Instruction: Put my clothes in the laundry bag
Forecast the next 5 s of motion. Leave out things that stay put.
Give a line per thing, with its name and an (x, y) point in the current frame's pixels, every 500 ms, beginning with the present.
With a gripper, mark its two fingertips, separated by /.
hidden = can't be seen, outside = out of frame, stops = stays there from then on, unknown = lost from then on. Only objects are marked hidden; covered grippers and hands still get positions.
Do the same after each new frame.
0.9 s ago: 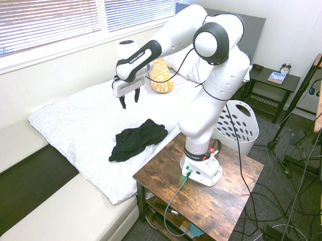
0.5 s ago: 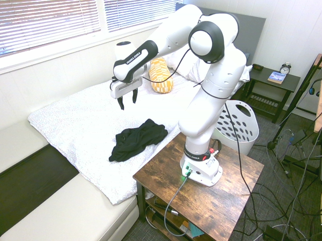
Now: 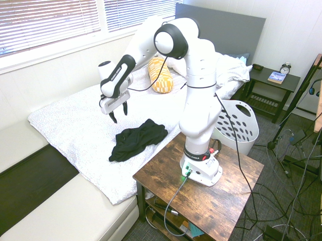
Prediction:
black garment: (138, 140) (138, 140) (138, 140) (138, 140) (138, 140) (137, 139) (137, 139) (138, 138) (139, 137) (140, 135) (139, 122)
robot gripper: (116, 123)/(126, 115) (110, 140)/(119, 131) (112, 150)/(120, 139) (121, 154)/(127, 143) (122, 157)/(128, 146) (120, 153)/(124, 147) (120, 151)/(122, 148) (121, 148)/(122, 146) (121, 146)/(123, 144) (121, 136)/(123, 134) (128, 102)/(130, 100)

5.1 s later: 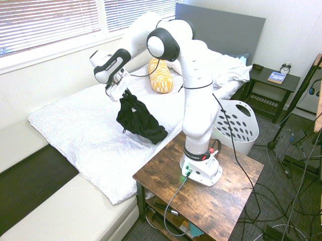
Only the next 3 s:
black garment: (139, 120) (159, 94) (190, 69) (207, 90) (221, 111) (219, 127) hidden
robot gripper: (129, 97)/(131, 95) (154, 63)/(156, 61) (186, 33)/(187, 31) (204, 59)/(206, 57) (218, 85)/(221, 82) (211, 110)/(220, 104) (196, 98)/(205, 91)

